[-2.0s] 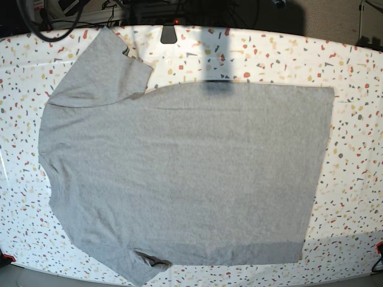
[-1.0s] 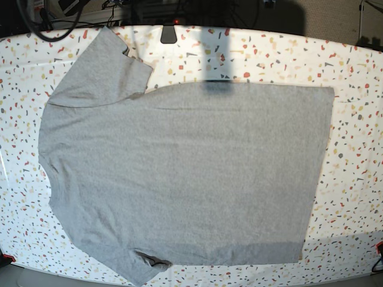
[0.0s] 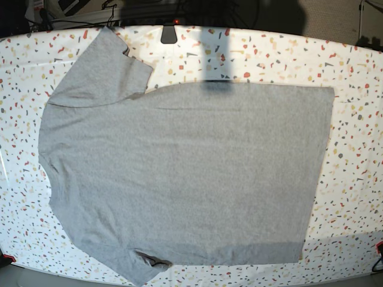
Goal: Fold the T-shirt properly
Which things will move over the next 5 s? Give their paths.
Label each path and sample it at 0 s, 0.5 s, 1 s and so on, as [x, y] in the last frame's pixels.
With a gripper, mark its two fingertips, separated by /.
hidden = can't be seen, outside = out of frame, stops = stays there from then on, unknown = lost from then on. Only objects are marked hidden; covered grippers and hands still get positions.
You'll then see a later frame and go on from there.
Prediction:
robot's left gripper: outside [300, 0]/outside [310, 53]/[303, 44] [318, 87]/[313, 76] [329, 97]/[325, 87] [320, 104]/[316, 96] [324, 96]/[323, 95] [323, 102]/[323, 101] stops
robot's right gripper: outside outside [85, 18]/[80, 24] [80, 24]/[76, 30] [75, 40]/[70, 46] [76, 43]/[70, 49] [78, 46]/[66, 62] [73, 47]/[64, 62] [83, 56]/[77, 70] [85, 54]/[81, 69] [92, 53]/[89, 67]

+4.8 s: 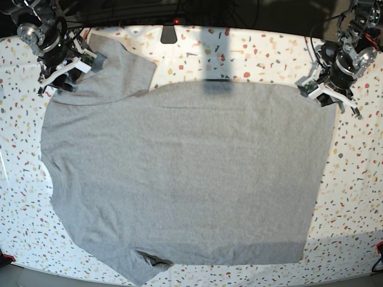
grey T-shirt: [180, 166] [180, 166] [184, 161] [184, 141] [182, 134] [178, 160] [178, 169] [179, 174] stops
robot's left gripper: [323, 104]/[322, 103] [324, 103]/[323, 102] [329, 100]/[328, 99] [336, 81]/[335, 81] [336, 78]/[335, 77] [343, 124]/[342, 123] [338, 132]/[337, 131] [339, 135]/[338, 134] [337, 142]/[335, 142] [342, 139]/[336, 136] [360, 130]/[349, 122]
robot's right gripper: [88, 57]/[84, 72] [94, 57]/[93, 59] [99, 54]/[98, 54] [80, 27]/[80, 28] [72, 35]/[72, 36] [69, 101]/[68, 101] [86, 124]/[86, 124] [82, 137]/[81, 137] [79, 141]/[78, 141] [81, 138]/[78, 140] [74, 138]/[66, 146]

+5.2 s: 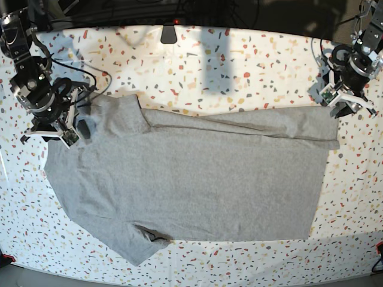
robot's left gripper: [337, 117]/[327, 105] [340, 118]/[332, 106] [340, 111]/[333, 100] [326, 104]/[320, 92] [324, 103]/[323, 101] [323, 101]/[323, 101] [320, 104]/[320, 104] [321, 105]/[320, 104] [324, 102]/[324, 102] stops
robot's right gripper: [79, 132]/[71, 140] [85, 111]/[78, 120] [89, 111]/[81, 120] [89, 111]/[81, 120] [88, 110]/[80, 119] [88, 89]/[80, 98] [89, 66]/[74, 86] [79, 84]/[68, 101] [68, 96]/[67, 97] [75, 86]/[64, 101] [71, 90]/[68, 94]

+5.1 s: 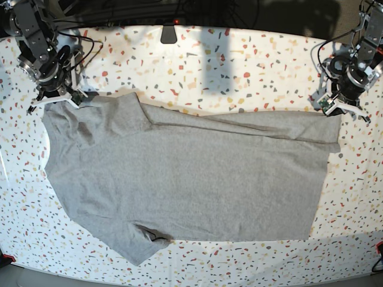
grey T-shirt: [180, 175] [185, 158] [190, 139] [194, 123] stops
robot's left gripper: [324, 102]/[324, 101] [340, 88]/[340, 87] [348, 63]/[348, 63] [365, 62]/[357, 50] [381, 73]/[372, 61] [369, 112]/[356, 104] [364, 143]/[349, 138] stops
robot's right gripper: [69, 92]/[69, 93] [56, 87]/[55, 88] [58, 52]/[57, 53] [60, 42]/[52, 52] [59, 53]/[51, 63] [51, 94]/[41, 103] [56, 154]/[44, 159] [78, 133]/[68, 144] [84, 73]/[78, 87] [86, 38]/[80, 51] [102, 25]/[100, 38]

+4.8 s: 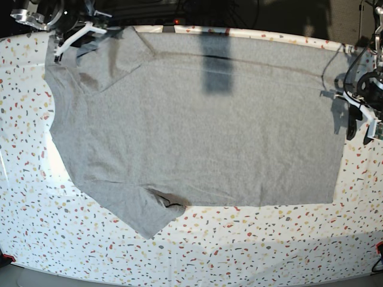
robot's right gripper: [102, 23]/[98, 36] [106, 25]/[104, 38] [106, 31]/[105, 43] [107, 28]/[105, 41] [109, 30]/[107, 43] [124, 34]/[124, 46] [126, 48]/[126, 53] [132, 69]/[132, 70] [166, 81]/[165, 82] [184, 79]/[181, 85] [169, 104]/[155, 118]

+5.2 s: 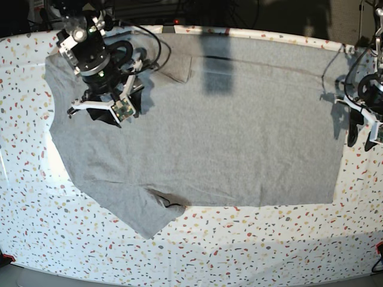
robot's left gripper: [364, 146]/[350, 141] [365, 171]/[352, 169] [351, 198]/[340, 201] [340, 189]/[329, 190] [325, 180]/[316, 180] [336, 181]/[328, 181] [341, 182]/[333, 182] [332, 178]/[324, 178] [327, 182]/[326, 182] stops
robot's right gripper: [145, 116]/[130, 127] [123, 134]/[107, 144] [118, 142]/[103, 151] [118, 141]/[102, 150] [115, 136]/[100, 145] [116, 139]/[101, 149] [115, 138]/[100, 147] [115, 137]/[100, 147] [116, 139]/[101, 148] [110, 164]/[93, 172] [115, 194]/[101, 201]

